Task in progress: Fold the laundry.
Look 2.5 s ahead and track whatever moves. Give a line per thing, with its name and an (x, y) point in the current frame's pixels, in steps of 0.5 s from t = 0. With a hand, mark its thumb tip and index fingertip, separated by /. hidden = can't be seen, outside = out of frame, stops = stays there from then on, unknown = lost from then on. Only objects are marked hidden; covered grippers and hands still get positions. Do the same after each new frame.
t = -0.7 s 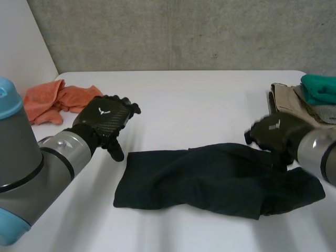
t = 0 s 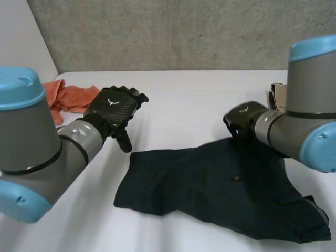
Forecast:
dark shorts: (226, 187) (227, 186) (223, 189) (202, 145) (158, 50) (184, 124)
left robot hand: (128, 150)/(147, 100) (144, 155)/(159, 123) (143, 149)/(153, 133) (128, 121)/(137, 105) (98, 64)/(103, 50) (117, 156)/(125, 141)
right robot hand: (242, 146)/(235, 138) (244, 145)/(232, 127) (252, 157)/(239, 136) (241, 126)/(233, 114) (231, 66)/(223, 50) (237, 166)/(225, 154)

